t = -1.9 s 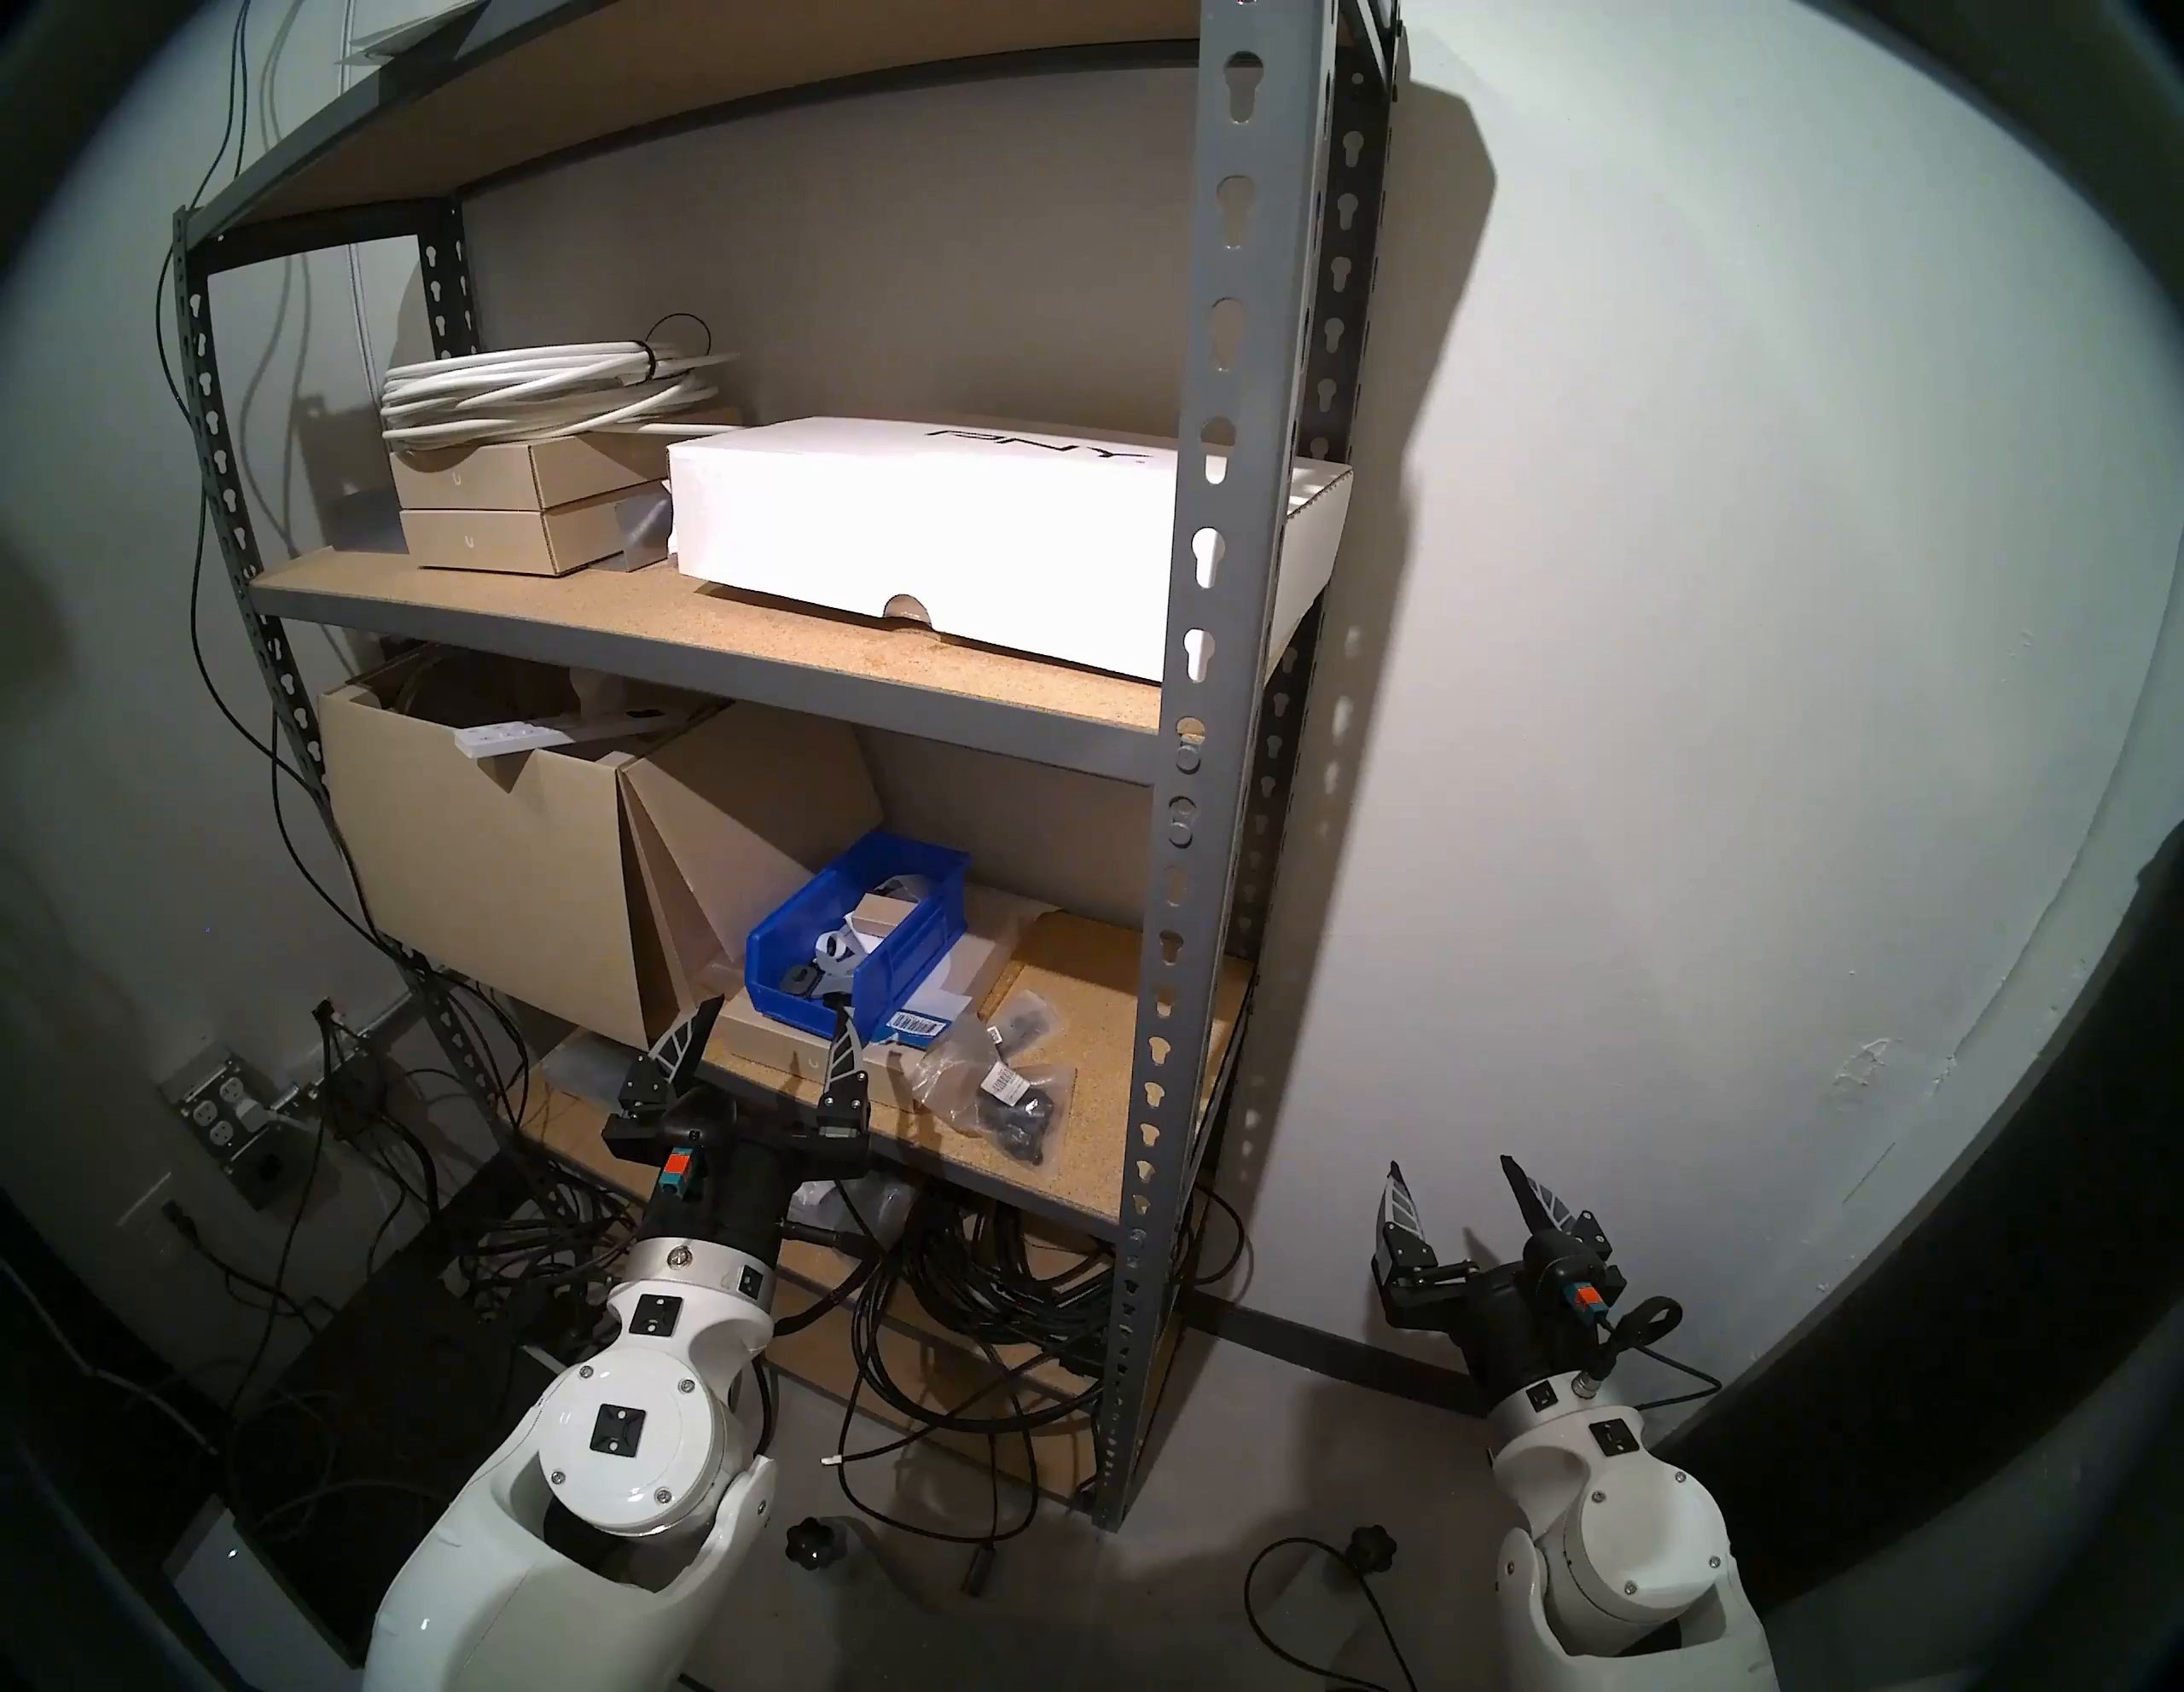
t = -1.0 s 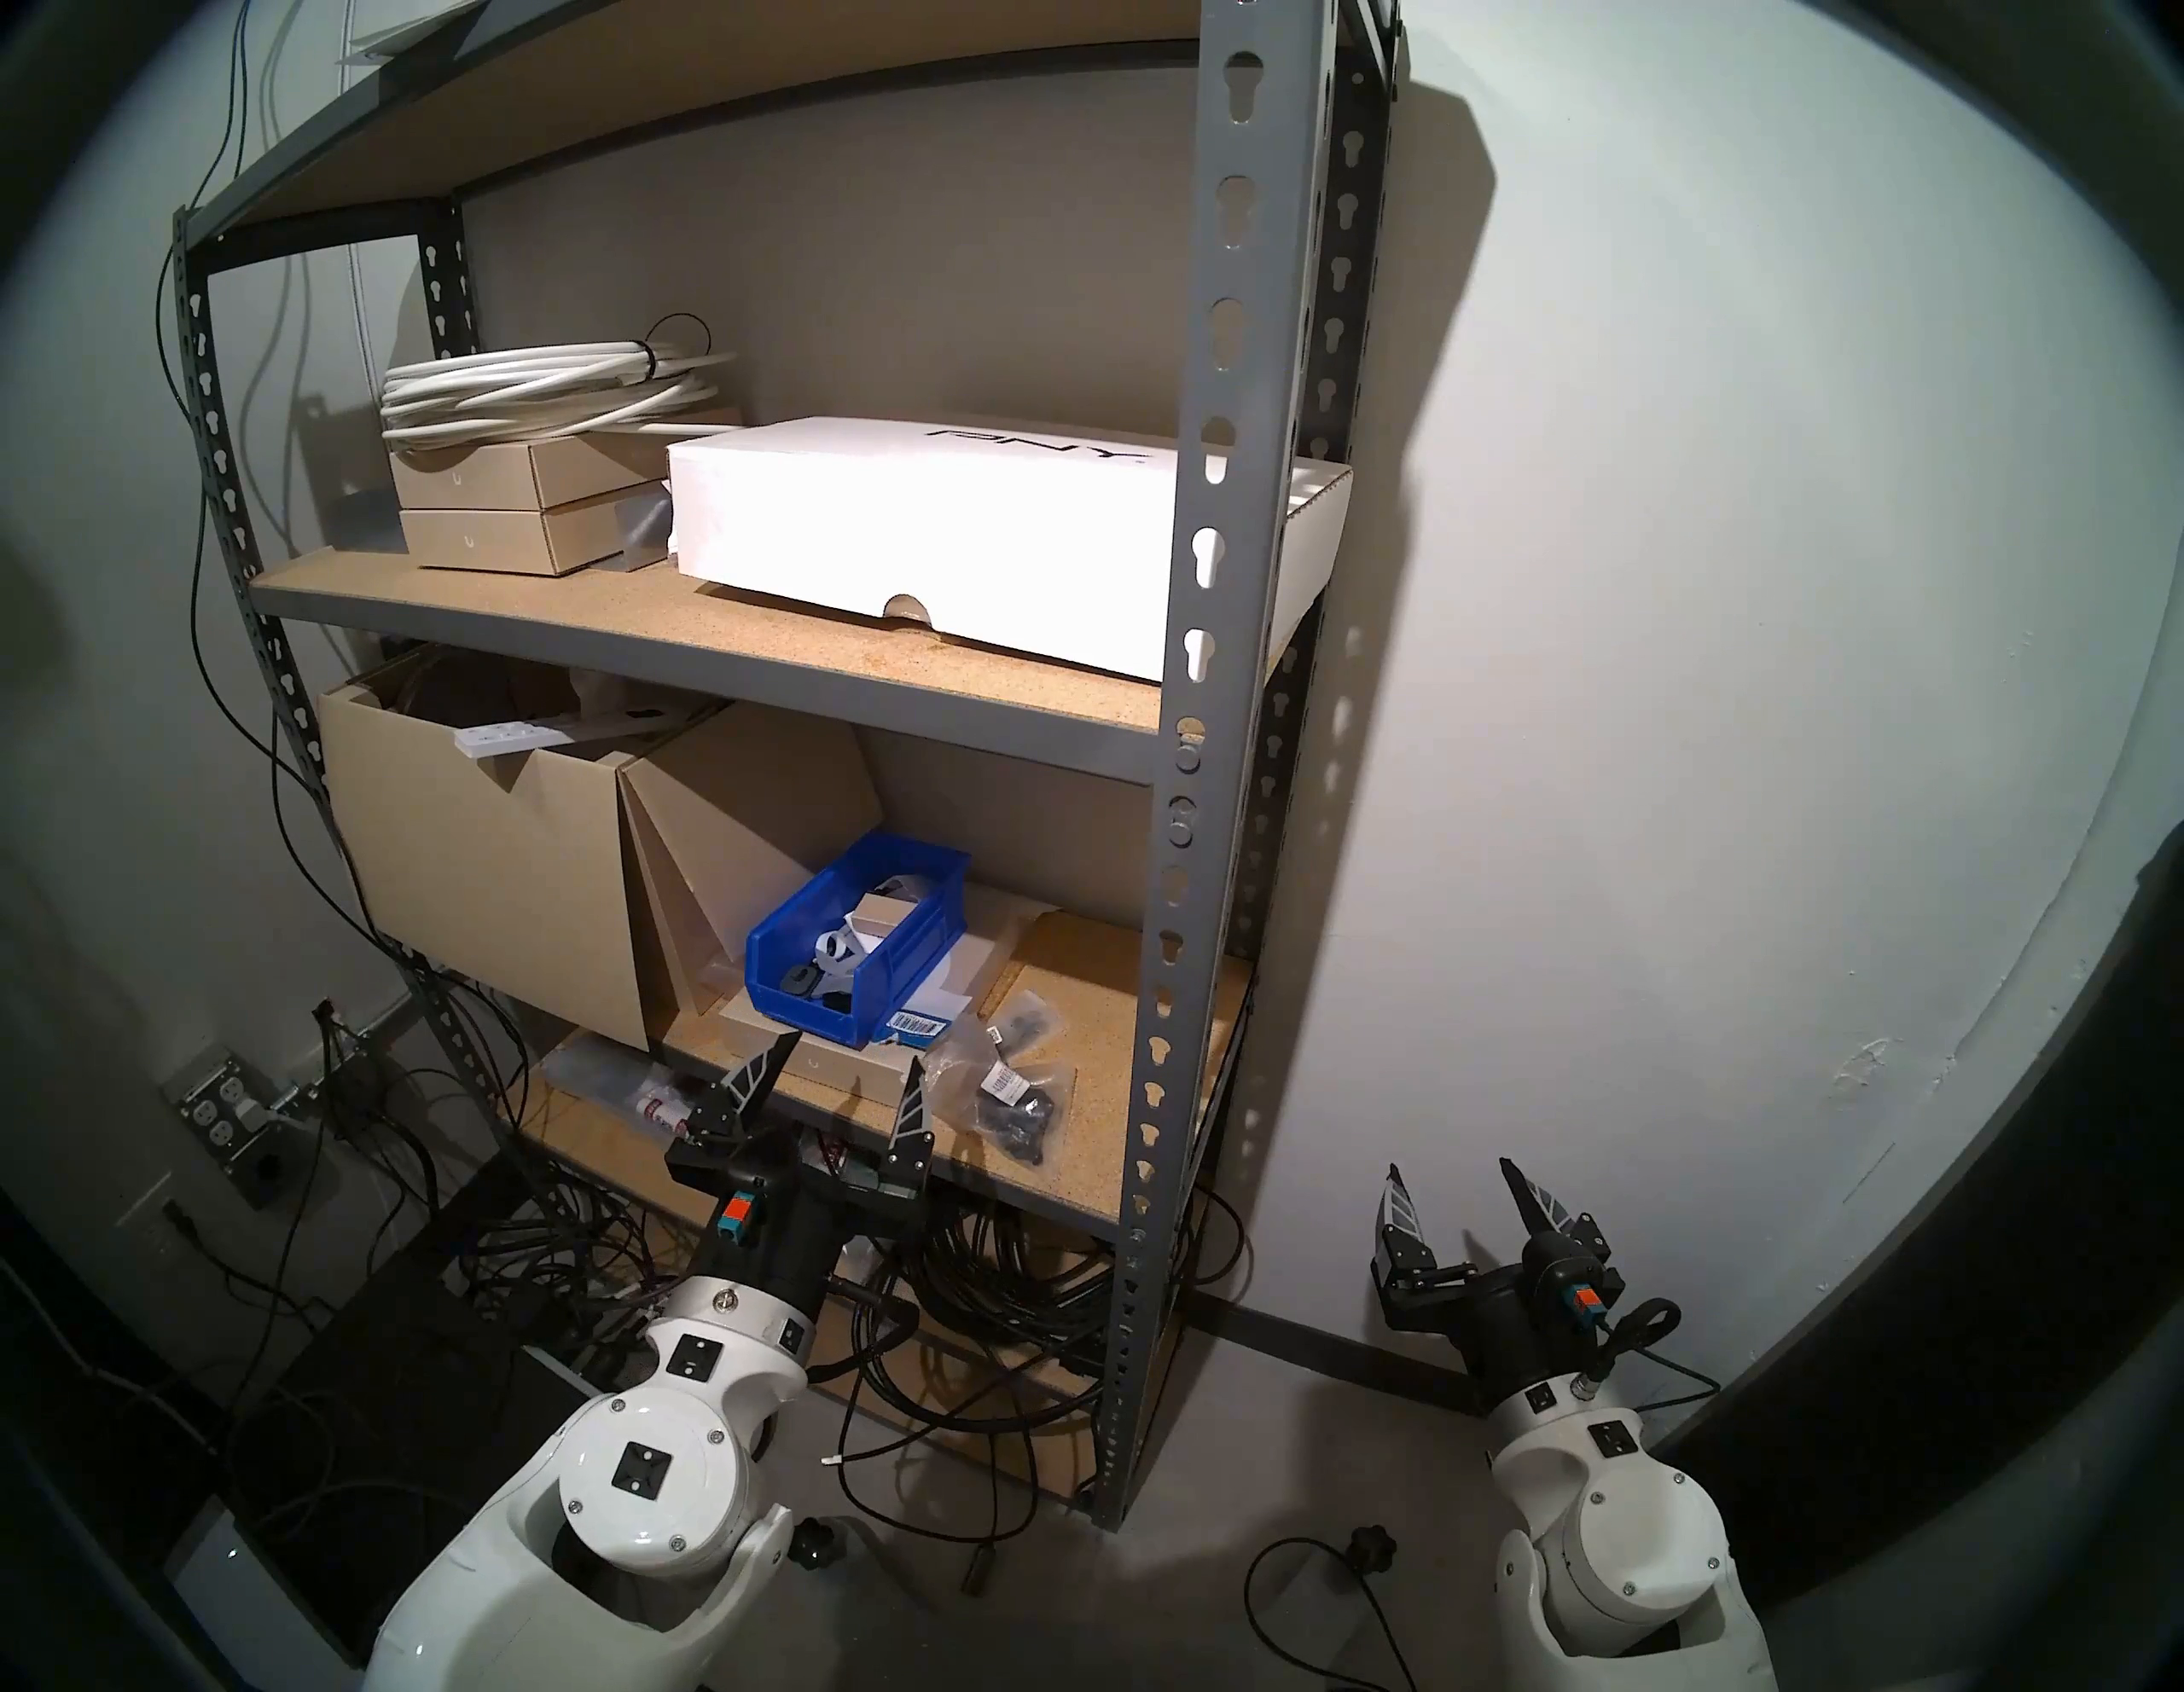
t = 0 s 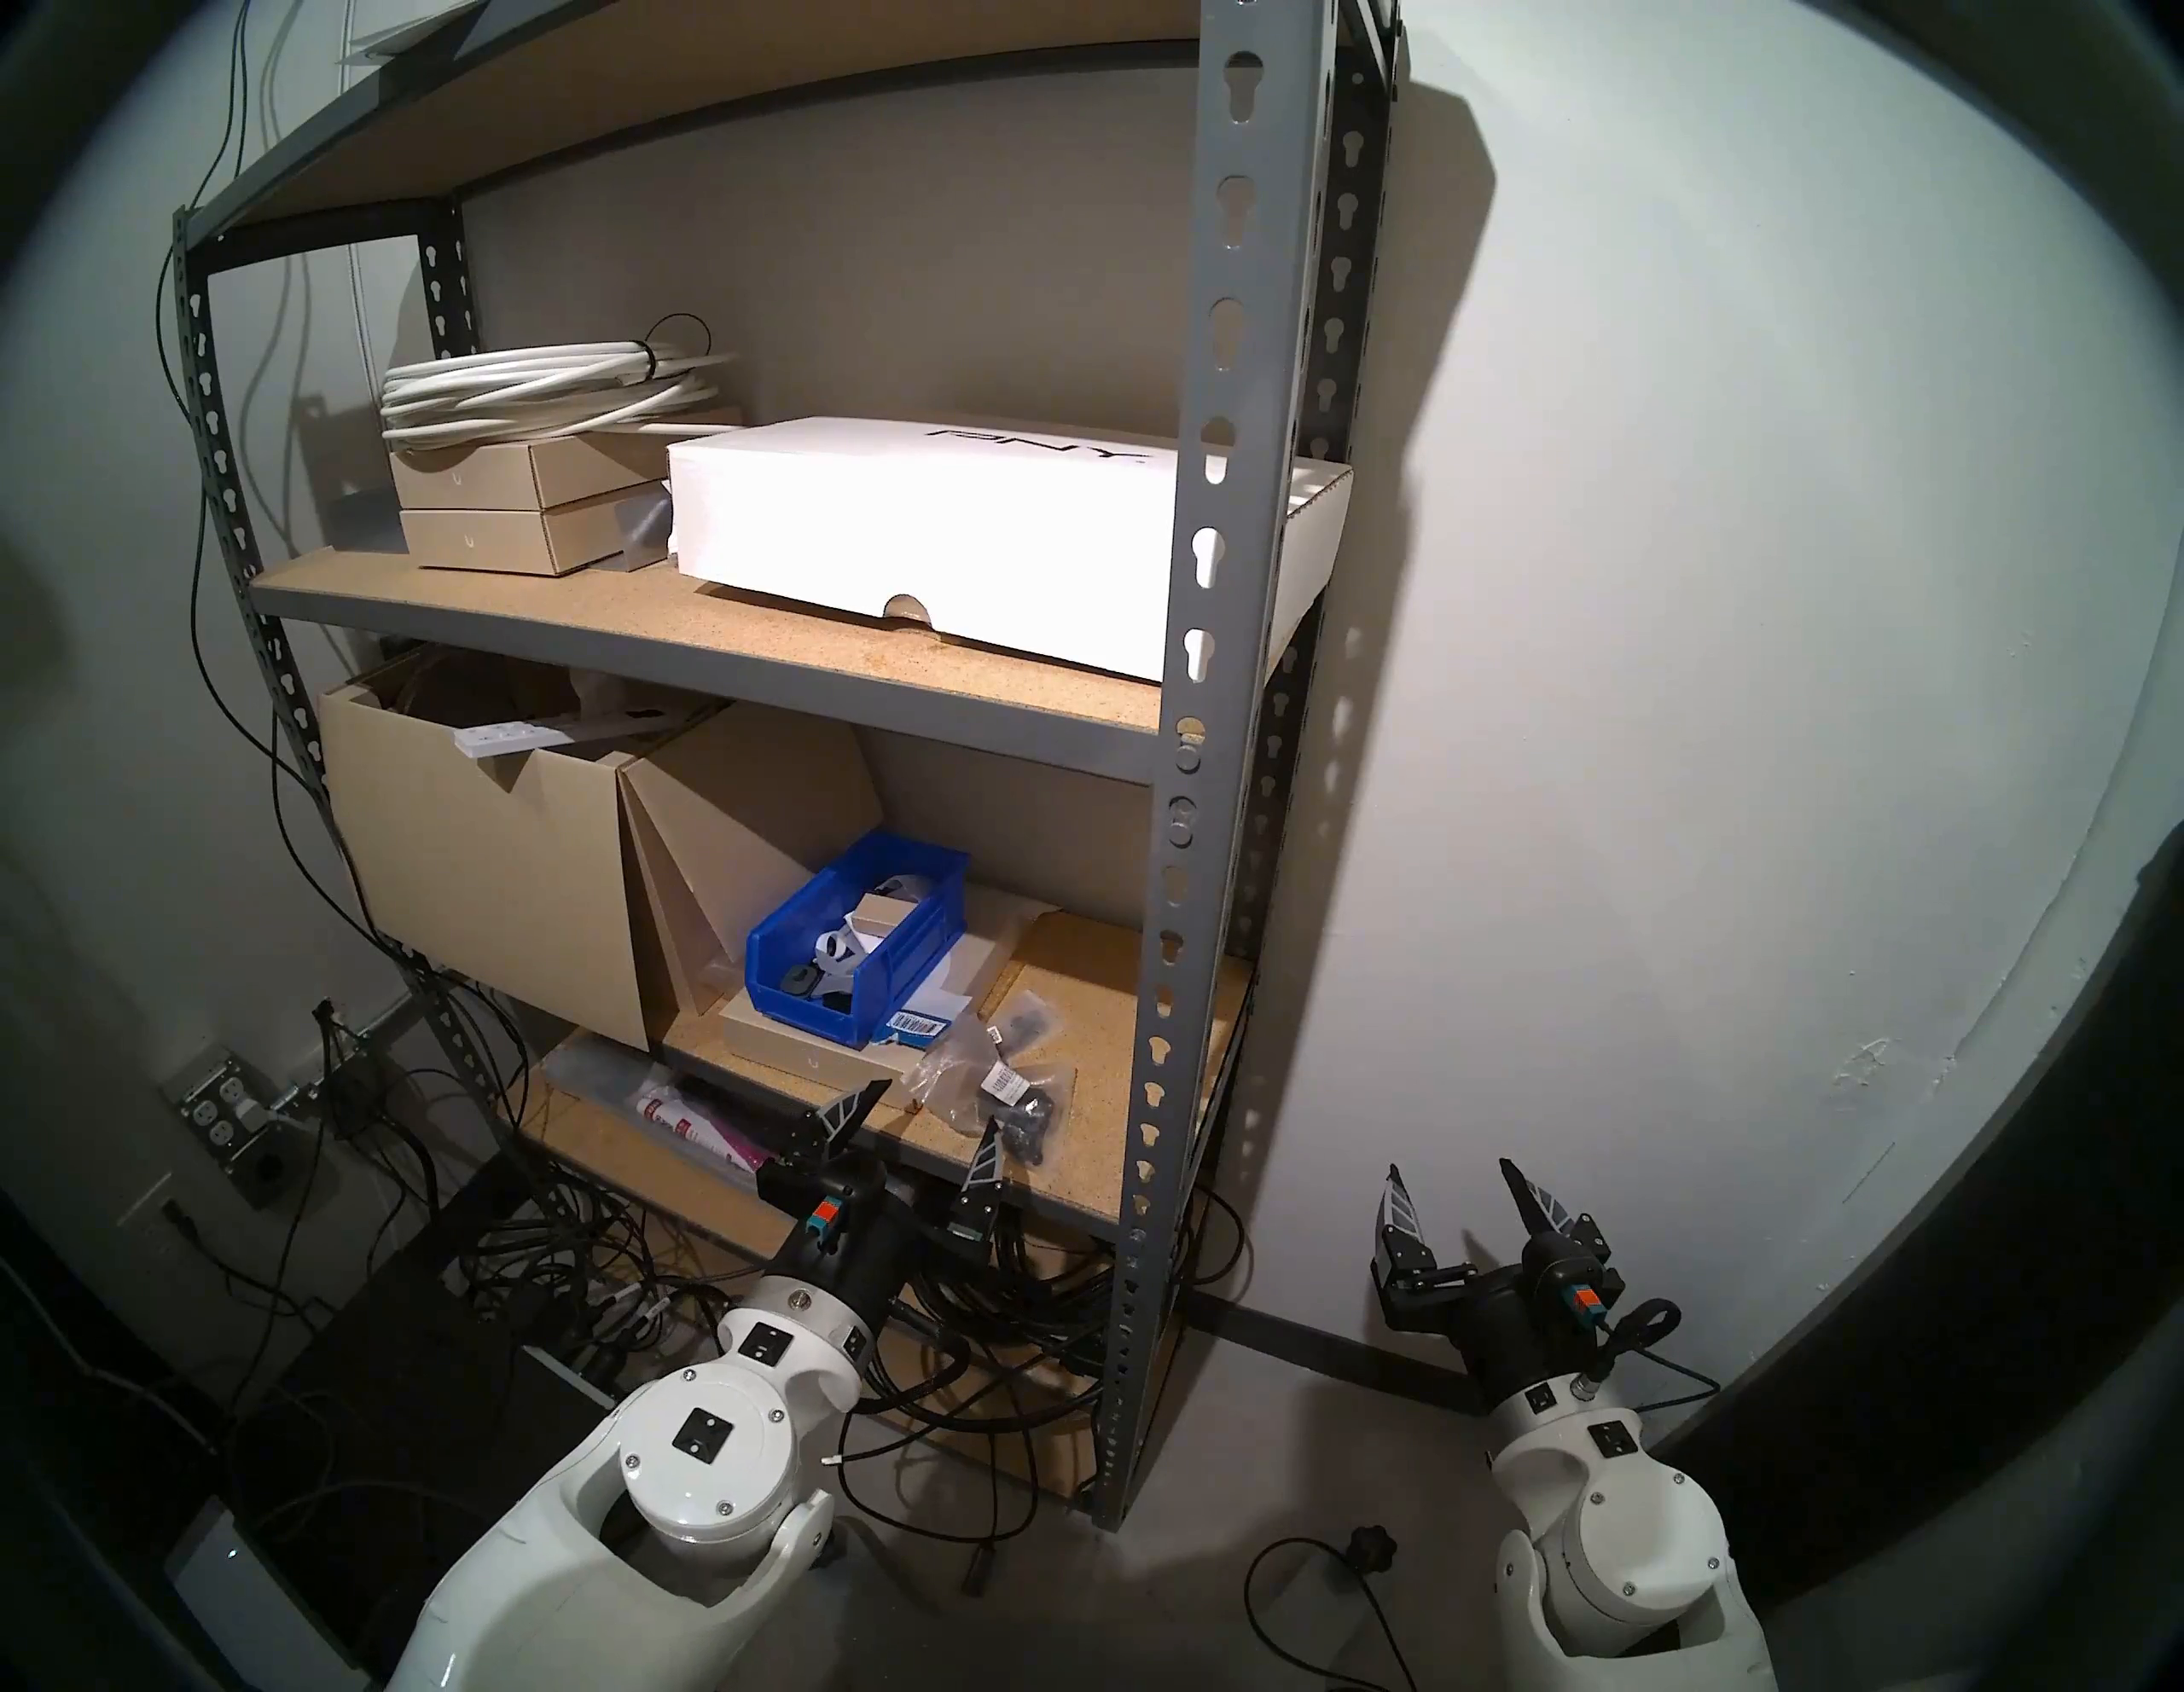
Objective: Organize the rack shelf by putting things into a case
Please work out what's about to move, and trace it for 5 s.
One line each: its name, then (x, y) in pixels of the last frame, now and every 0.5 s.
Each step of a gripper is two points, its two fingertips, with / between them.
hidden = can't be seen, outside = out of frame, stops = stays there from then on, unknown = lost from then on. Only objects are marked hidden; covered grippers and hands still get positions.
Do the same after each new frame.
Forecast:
large clear plastic bag of parts: (990, 1088) (990, 1088) (990, 1088) (992, 1088) (994, 1088) (993, 1084) (977, 1054) (960, 991) (913, 950) (867, 909) (828, 878)
robot's left gripper: (890, 1081)/(992, 1117) (908, 1060)/(1008, 1095) (927, 1060)/(1025, 1096) (933, 1064)/(1027, 1101) (939, 1059)/(1032, 1096) (968, 1071)/(1001, 1084) (961, 1022)/(965, 1024) (943, 972)/(946, 973) (888, 904)/(892, 904) (834, 864)/(838, 865) (790, 858)/(793, 859)

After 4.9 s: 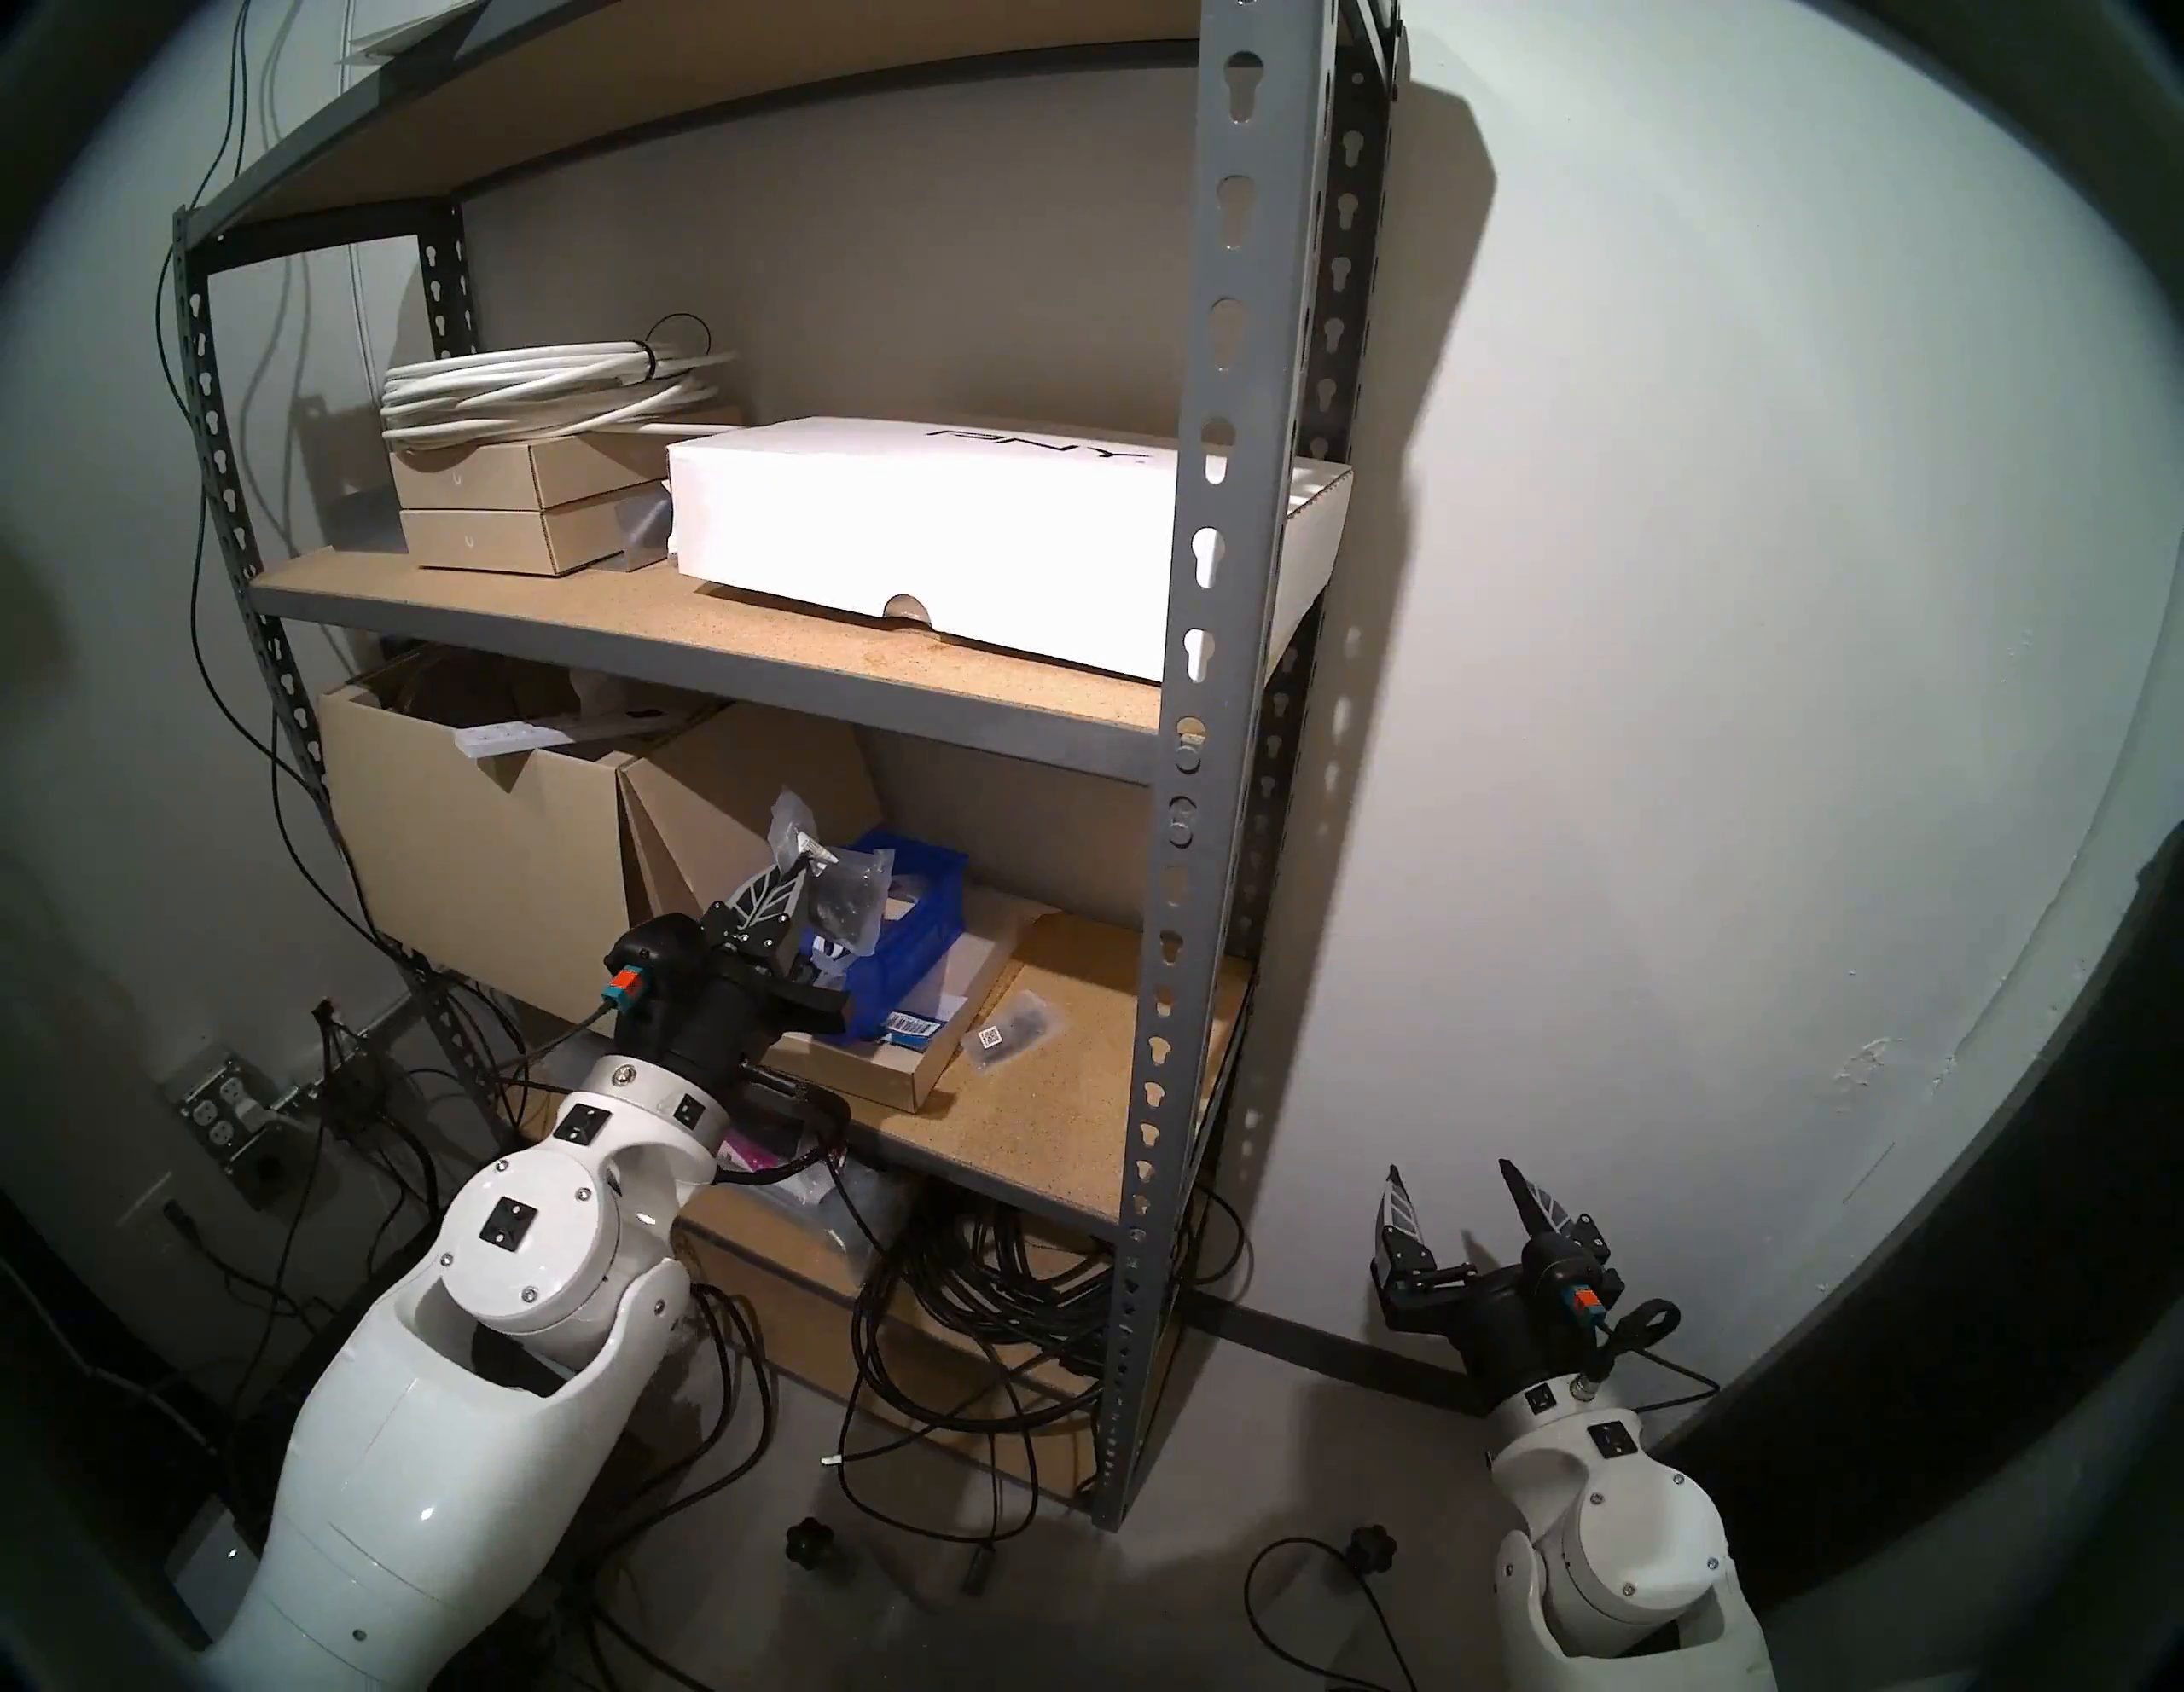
robot's left gripper: (797, 855)/(801, 856) (768, 866)/(772, 867) (759, 865)/(763, 865) (803, 855)/(806, 856) (825, 854)/(828, 855) (811, 836)/(835, 843) (766, 800)/(861, 821) (791, 817)/(891, 838) (840, 862)/(943, 890) (884, 907)/(987, 938) (920, 949)/(1019, 982)

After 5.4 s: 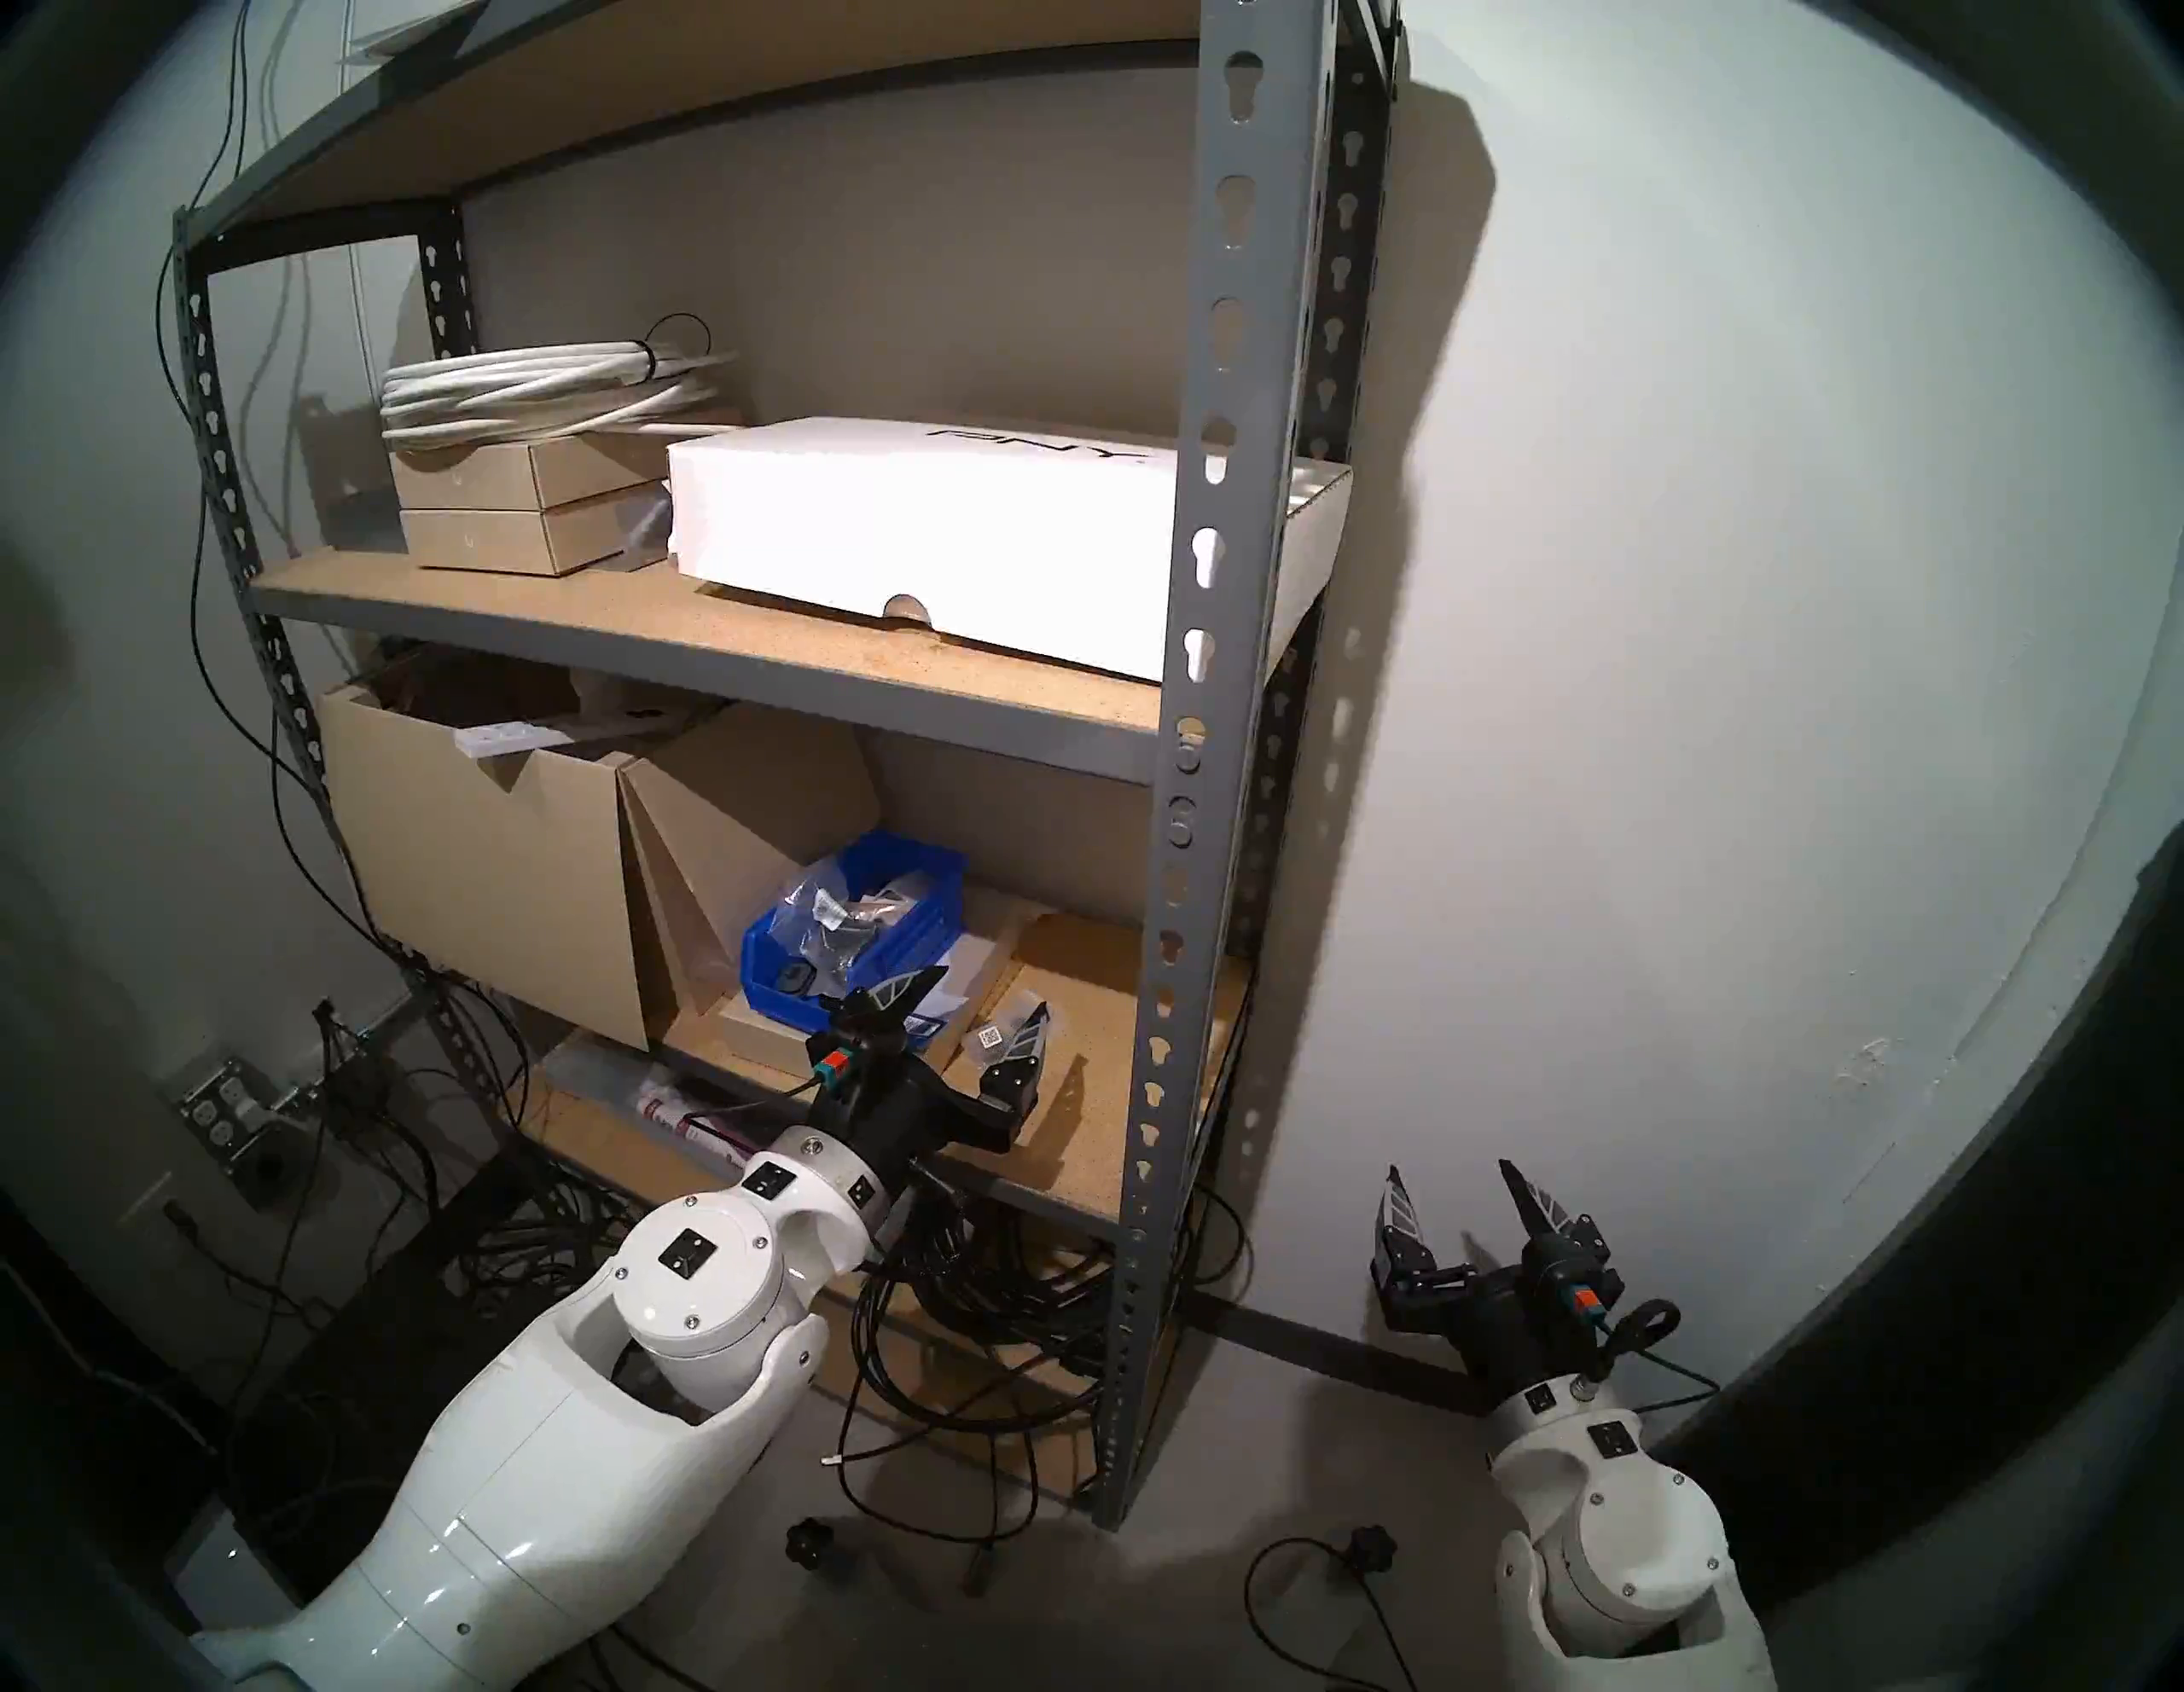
robot's left gripper: (946, 968)/(1042, 1003) (972, 997)/(1064, 1034) (988, 998)/(1079, 1036) (1005, 1007)/(1094, 1047) (1005, 1008)/(1093, 1047) (1008, 1024)/(1093, 1063) (1009, 1029)/(1093, 1067) (1019, 1021)/(1102, 1060) (1048, 1044)/(1092, 1066) (985, 1016)/(1076, 1048) (990, 1021)/(1088, 1027)

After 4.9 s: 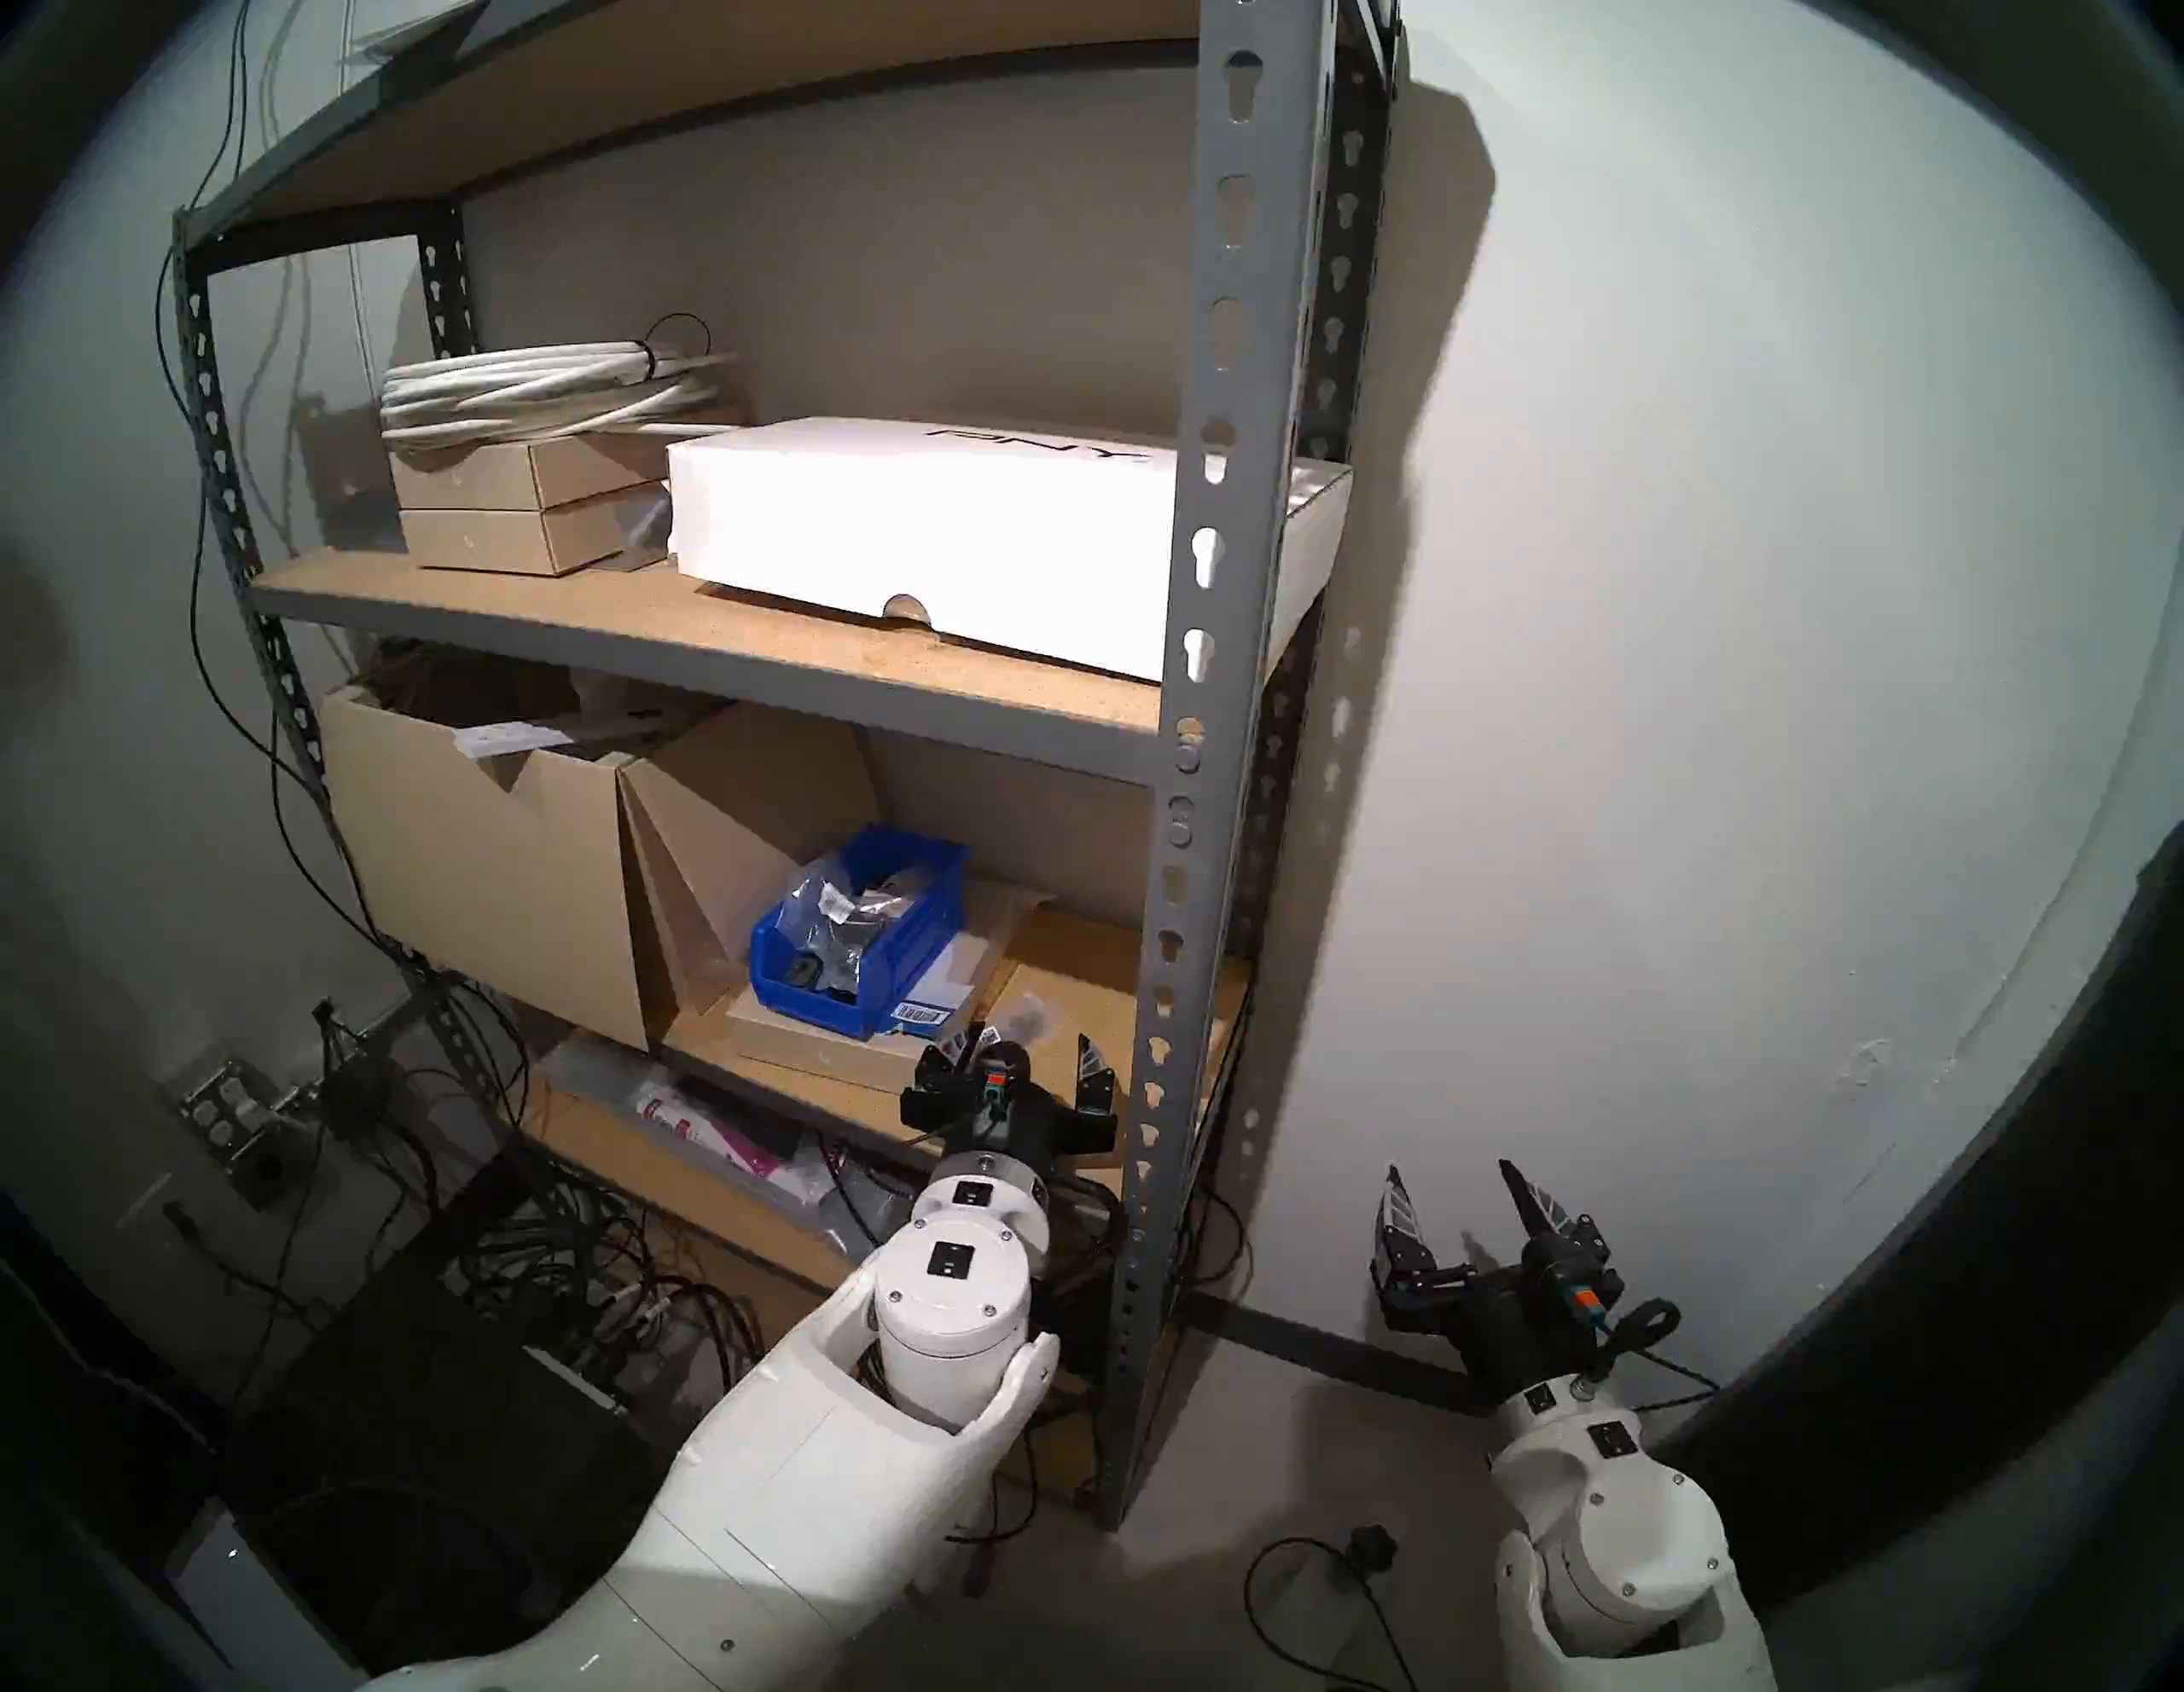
robot's left gripper: (984, 1022)/(1081, 1033) (1000, 1019)/(1098, 1012) (990, 1035)/(1086, 1018) (962, 1047)/(1055, 1022) (966, 1056)/(1055, 1025) (968, 1039)/(1054, 1003) (974, 1048)/(1059, 1011) (986, 1051)/(1066, 1015) (1008, 1047)/(1052, 1027) (1025, 1040)/(1040, 1033) (985, 1038)/(1067, 1004)

